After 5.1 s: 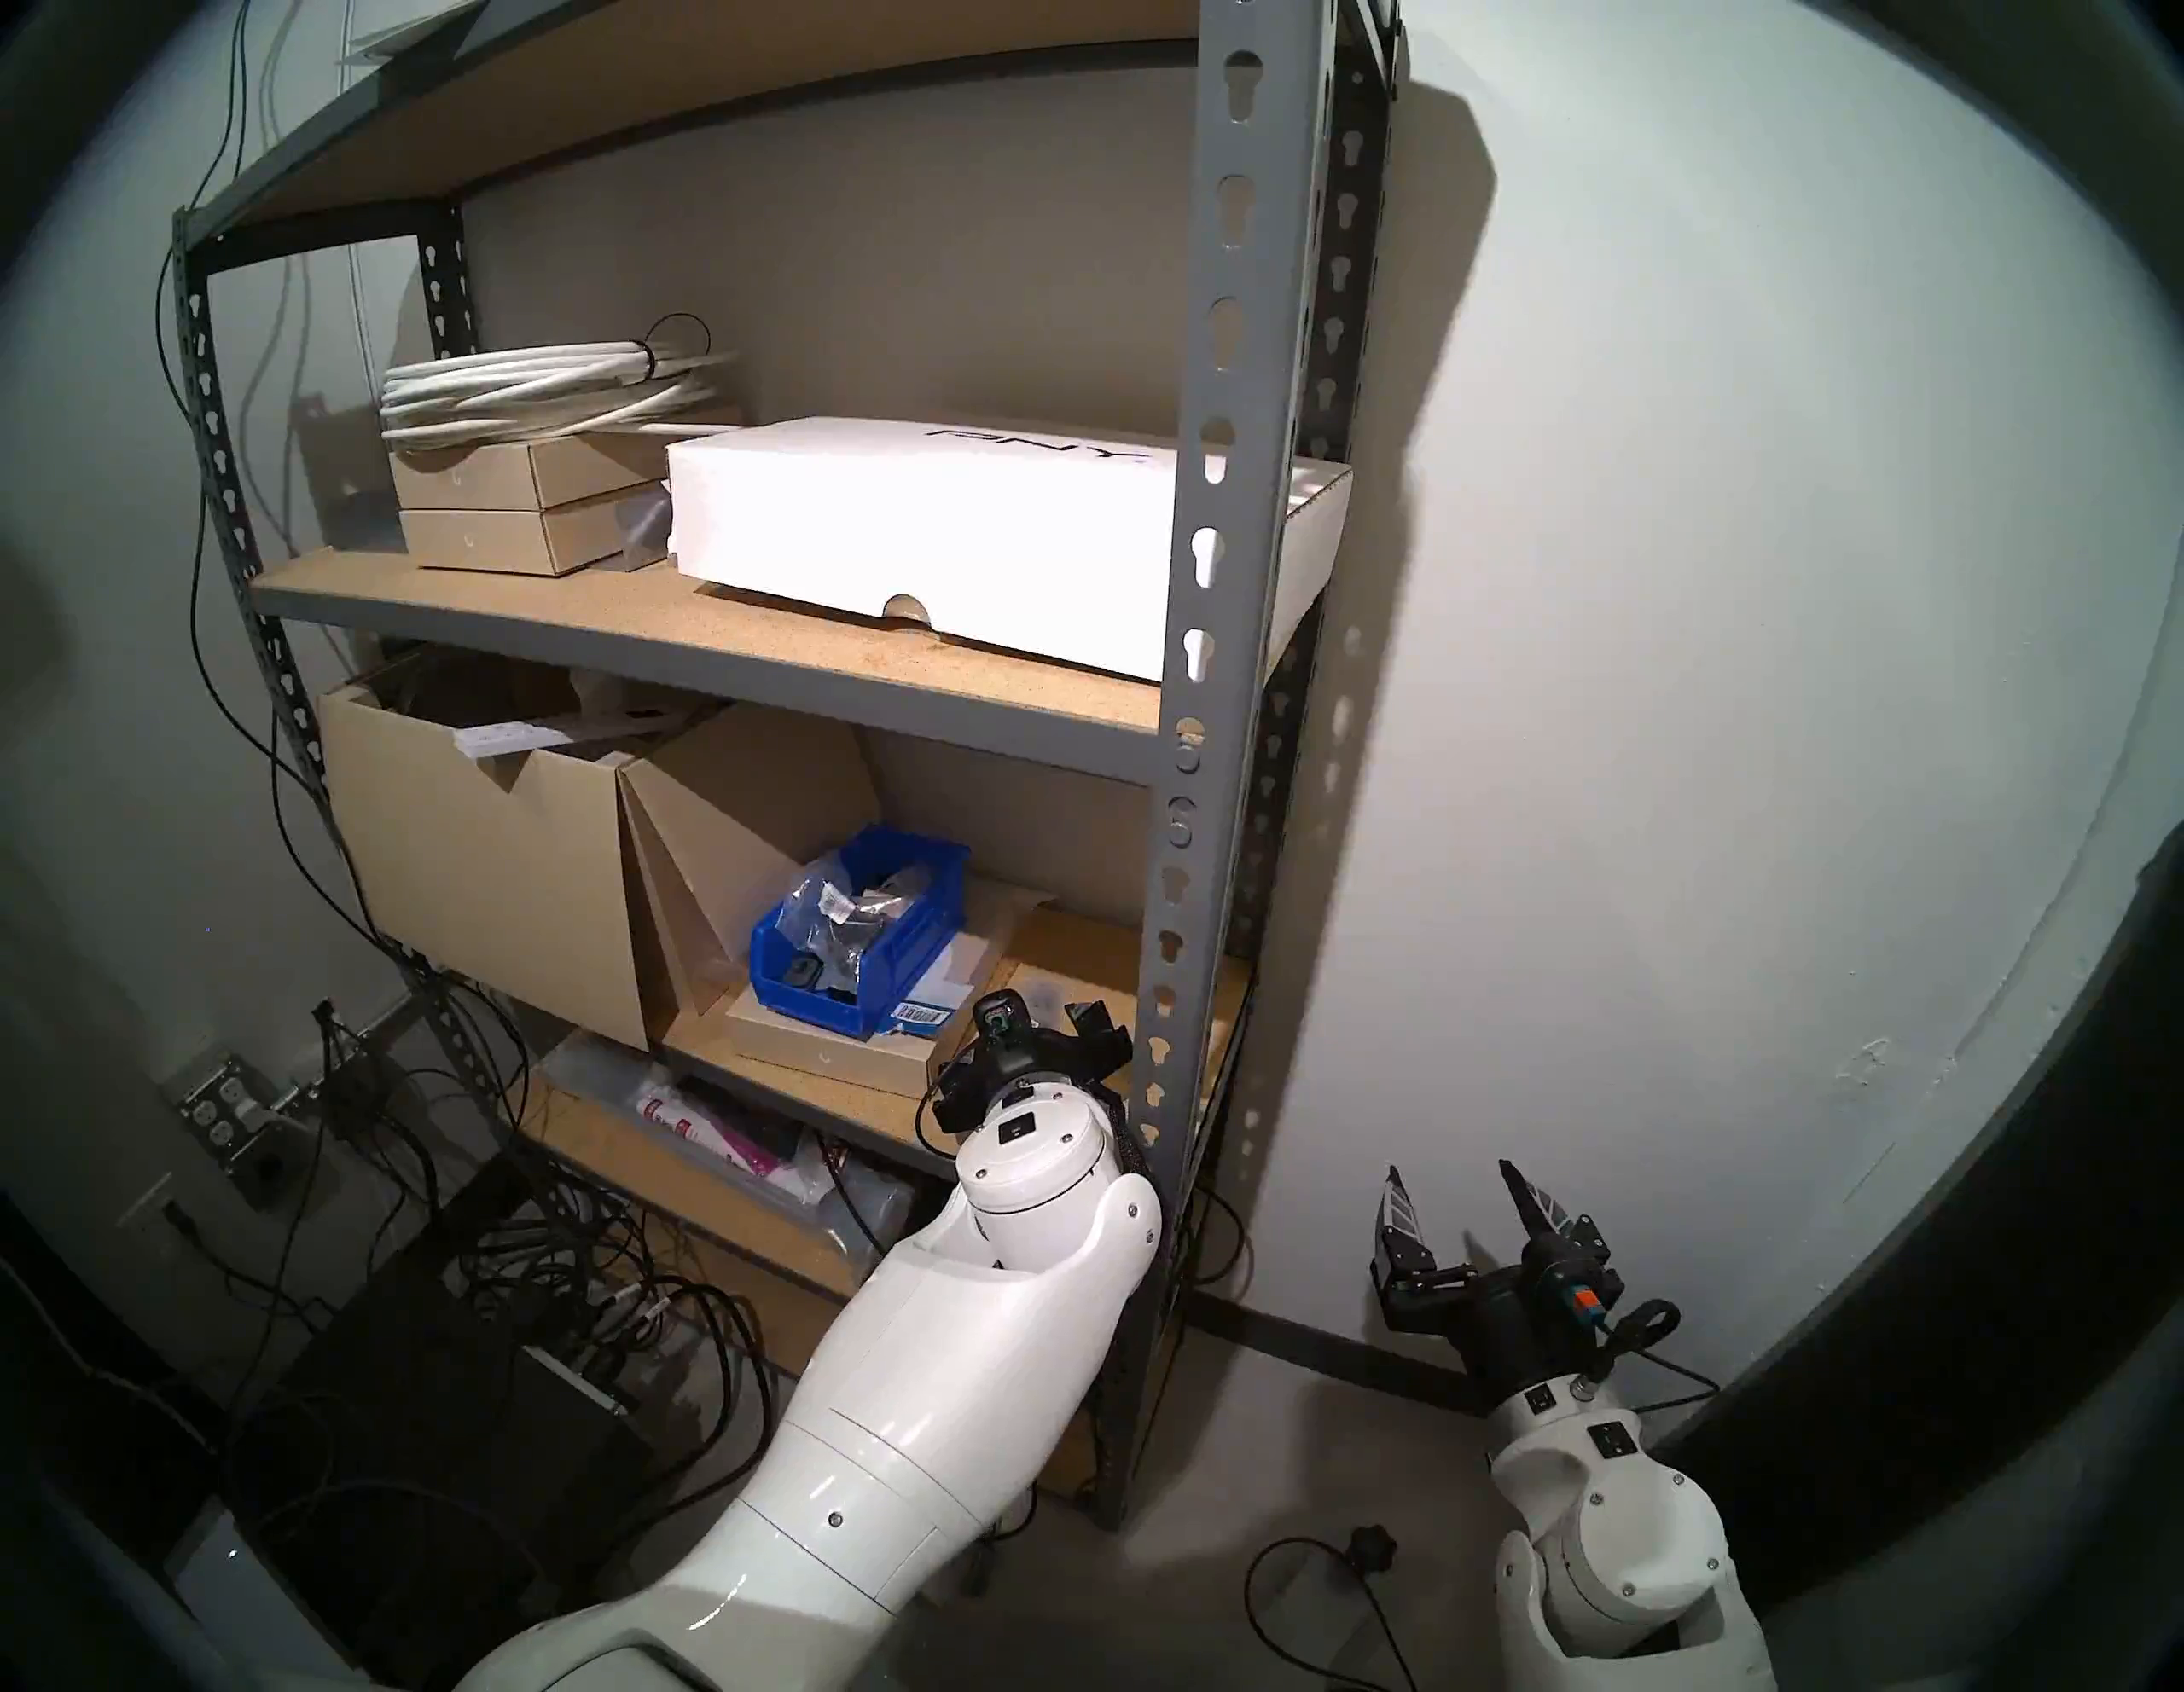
small clear plastic packet: (1034, 1010) (1034, 1010) (1037, 1009) (1044, 1006) (1049, 965) (1053, 925) (1058, 884) (997, 874) (940, 865) (898, 864) (863, 867)
robot's left gripper: (985, 1038)/(1066, 1005) (984, 1030)/(1065, 1000) (1001, 1035)/(1067, 1009) (1030, 1034)/(1065, 1021) (1053, 1021)/(1058, 1019) (1066, 951)/(1071, 949) (1056, 915)/(1063, 913) (991, 904)/(998, 902) (927, 904)/(934, 903) (879, 889)/(885, 889) (840, 908)/(846, 907)

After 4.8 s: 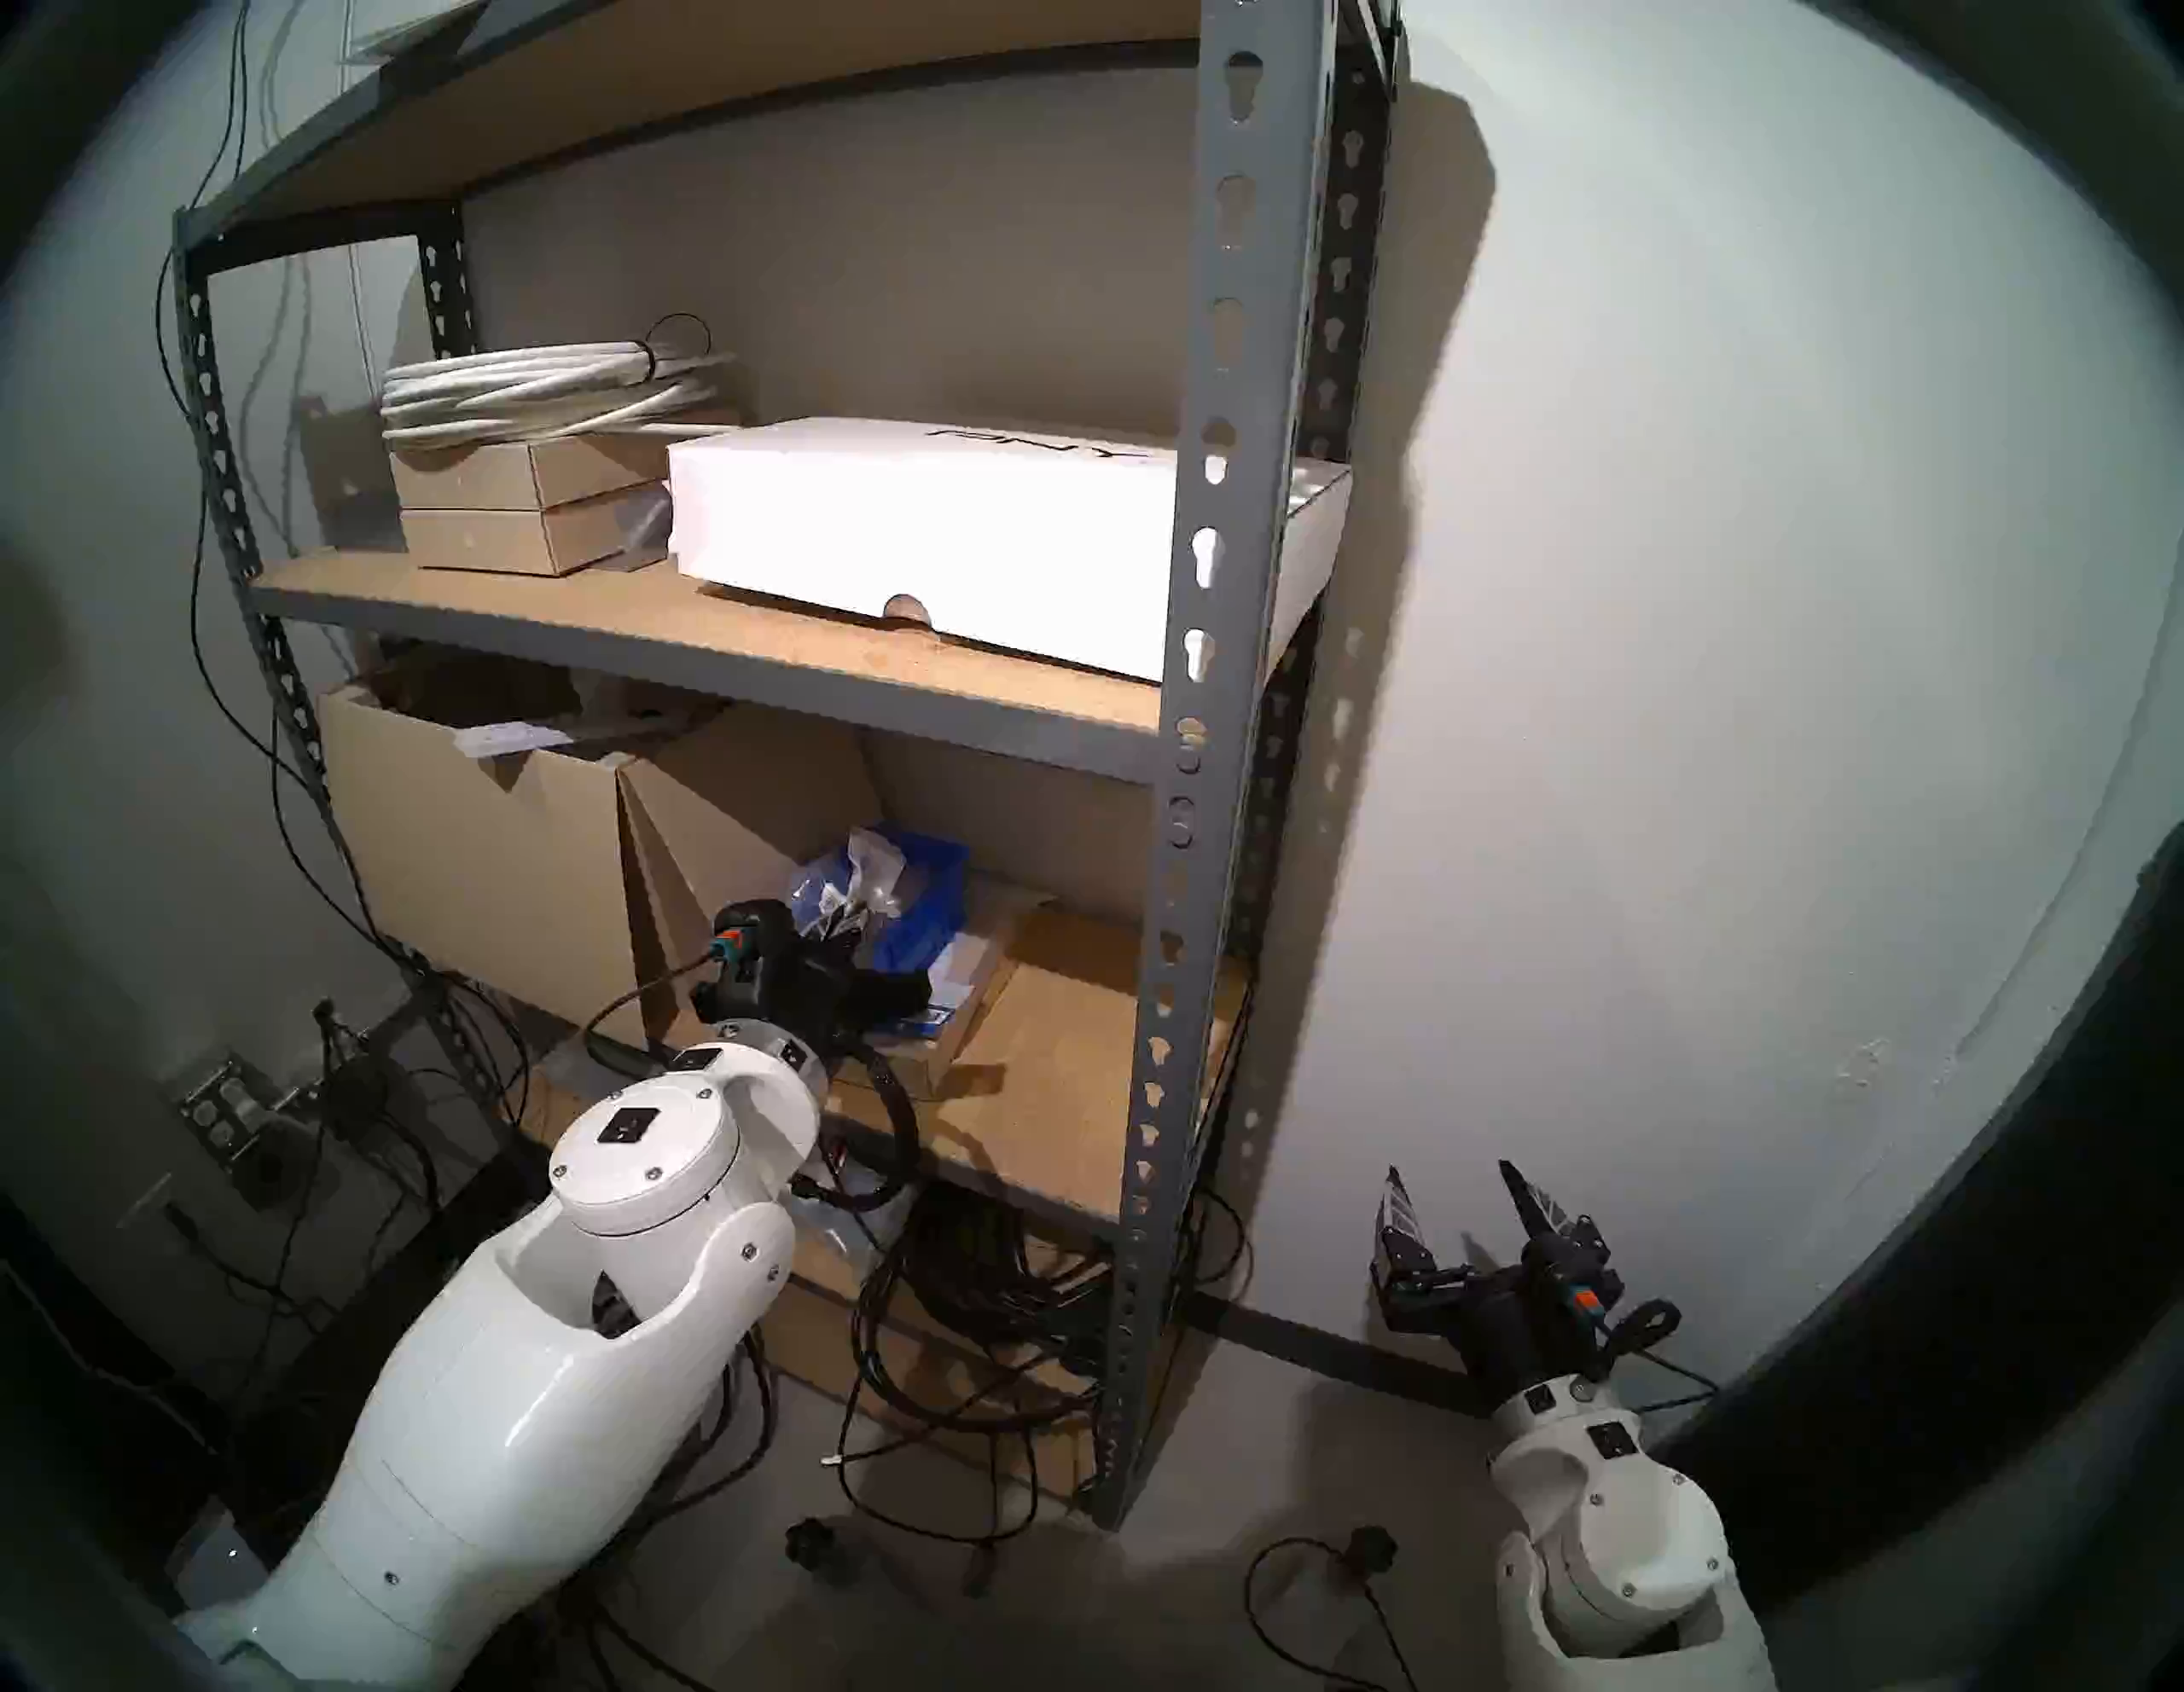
robot's left gripper: (853, 906)/(860, 905) (831, 894)/(837, 893) (830, 873)/(836, 872) (841, 859)/(847, 858) (846, 856)/(874, 852) (823, 830)/(883, 821) (831, 819)/(918, 808) (812, 830)/(920, 819) (796, 872)/(906, 870) (791, 928)/(900, 933) (788, 945)/(897, 950)

